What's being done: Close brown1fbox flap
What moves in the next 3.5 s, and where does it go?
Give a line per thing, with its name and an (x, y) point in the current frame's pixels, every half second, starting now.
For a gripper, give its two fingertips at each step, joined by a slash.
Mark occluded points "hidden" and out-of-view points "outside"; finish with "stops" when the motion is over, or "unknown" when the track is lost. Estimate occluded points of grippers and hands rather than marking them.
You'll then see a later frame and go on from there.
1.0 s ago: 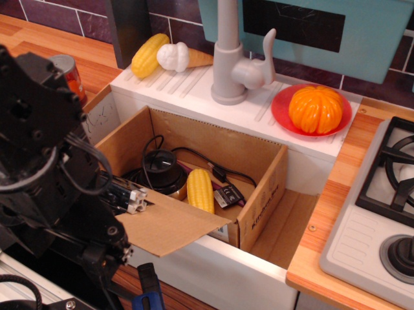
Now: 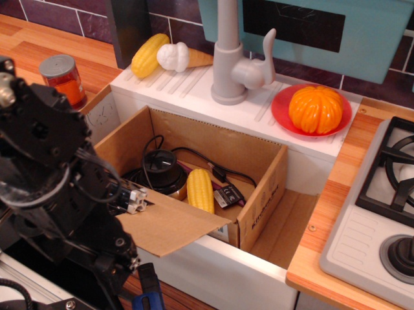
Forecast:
brown cardboard box flap: (122, 201) (129, 176) (137, 151) (182, 146) (182, 154) stops
black robot gripper: (50, 262)/(110, 294) (89, 216)/(142, 247) (127, 170)/(174, 200) (169, 133)/(208, 156) (177, 133)/(215, 155) stops

